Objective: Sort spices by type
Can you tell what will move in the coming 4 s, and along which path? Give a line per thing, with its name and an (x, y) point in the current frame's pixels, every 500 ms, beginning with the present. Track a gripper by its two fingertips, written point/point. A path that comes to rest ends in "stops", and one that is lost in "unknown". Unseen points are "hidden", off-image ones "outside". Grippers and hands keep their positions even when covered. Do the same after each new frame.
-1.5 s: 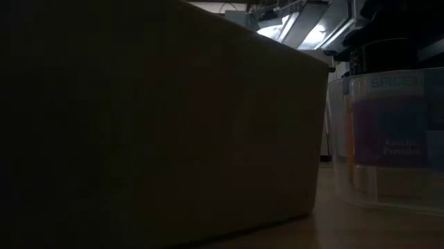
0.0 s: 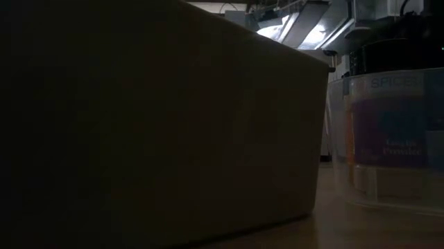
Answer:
black robot gripper: (343, 77)/(371, 78) (343, 77)/(371, 78) (342, 77)/(371, 79) (343, 77)/(373, 80) (340, 74)/(382, 80) stops

